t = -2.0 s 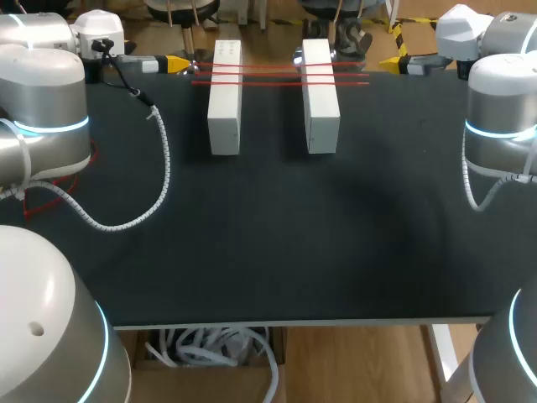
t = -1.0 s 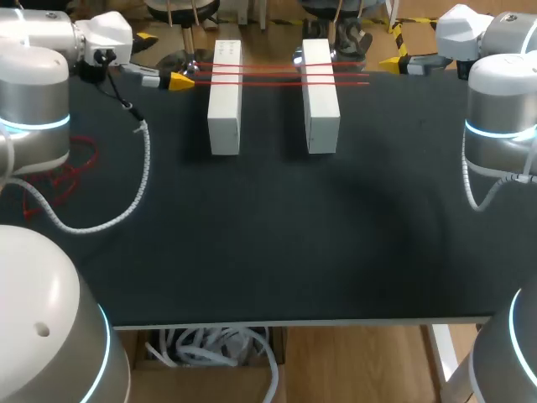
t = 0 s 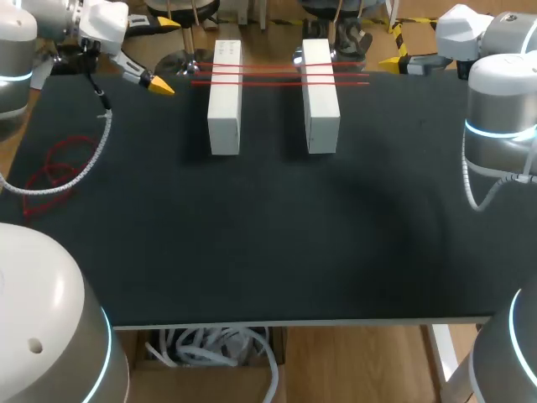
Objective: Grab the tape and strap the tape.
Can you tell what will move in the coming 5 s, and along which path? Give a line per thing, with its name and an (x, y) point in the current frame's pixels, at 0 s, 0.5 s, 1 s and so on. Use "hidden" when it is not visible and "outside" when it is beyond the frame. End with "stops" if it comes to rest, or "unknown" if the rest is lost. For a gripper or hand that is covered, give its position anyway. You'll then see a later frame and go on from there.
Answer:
robot's left gripper: (177, 57) (187, 67) (190, 74) (191, 78) (190, 81) (189, 82) (187, 79) (191, 81) (192, 81) (191, 82) (197, 73)

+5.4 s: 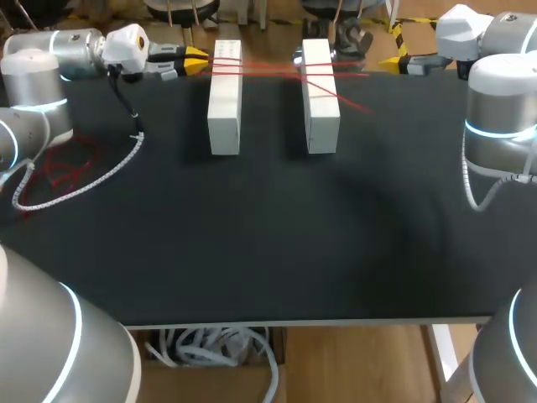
thin red tape strip: (289, 74) (289, 73) (294, 65) (304, 54) (312, 42) (318, 34) stops
robot's left gripper: (203, 59) (202, 50) (204, 43) (213, 33) (216, 27) (218, 21) stops
robot's right gripper: (407, 44) (407, 44) (407, 44) (407, 44) (407, 44) (407, 44) (407, 44) (412, 38) (416, 80) (432, 101) (421, 119)

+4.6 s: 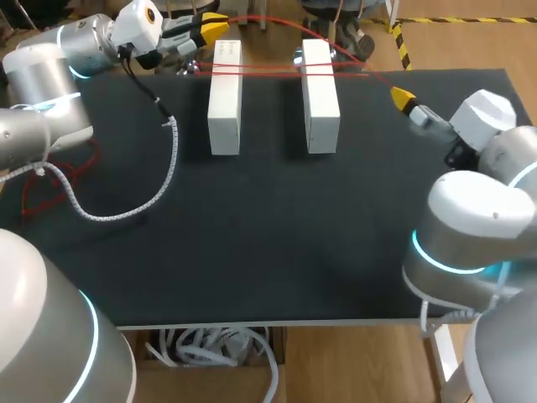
robot's right gripper: (429, 103) (419, 121) (422, 117) (415, 114) (394, 105) (381, 84) (382, 69) (382, 64) (388, 67) stops

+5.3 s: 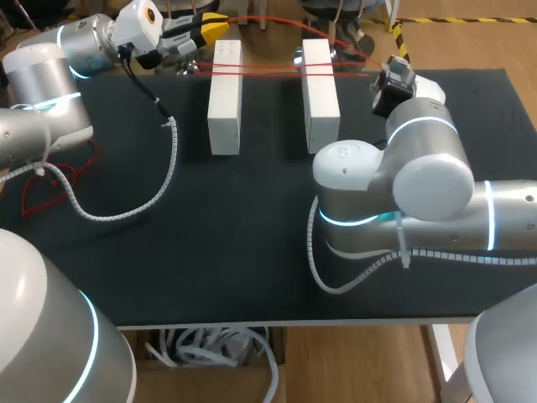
thin red tape strip: (322, 34) (320, 37) (321, 46) (325, 65) (329, 84) (335, 93) (339, 98) (336, 95) (331, 89) (332, 87) (338, 92)
robot's left gripper: (221, 22) (222, 22) (221, 22) (222, 25) (237, 23) (256, 27) (274, 34) (276, 33) (280, 32) (279, 19) (294, 29)

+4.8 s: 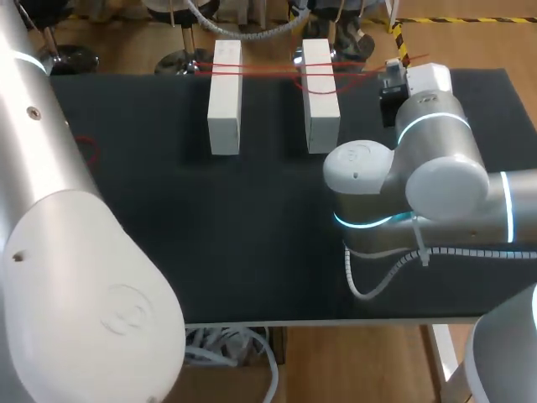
thin red tape strip: (337, 91) (339, 94) (336, 93) (331, 91) (326, 94) (328, 88) (332, 84) (332, 86) (330, 89) stops
robot's left gripper: (294, 21) (294, 38) (282, 43) (271, 39) stops
robot's right gripper: (394, 66) (394, 66) (394, 66) (394, 66) (390, 63) (382, 47) (390, 41) (390, 43) (379, 50) (372, 43) (369, 48)

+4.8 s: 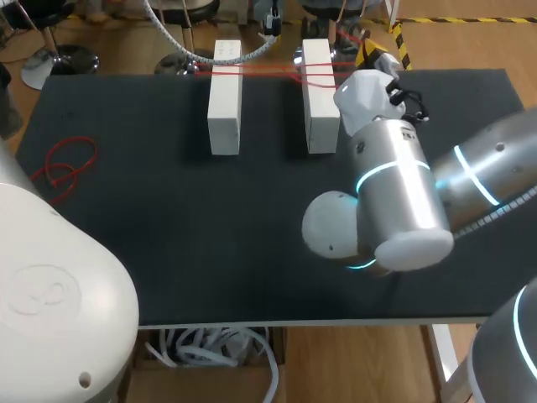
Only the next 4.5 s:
thin red tape strip: (327, 87) (326, 87) (325, 88) (324, 91) (321, 92) (318, 94) (315, 95) (313, 94) (312, 91) (311, 88)
robot's right gripper: (368, 47) (361, 47) (349, 51) (335, 55) (320, 56) (313, 53) (309, 56) (305, 57) (300, 56) (302, 46)

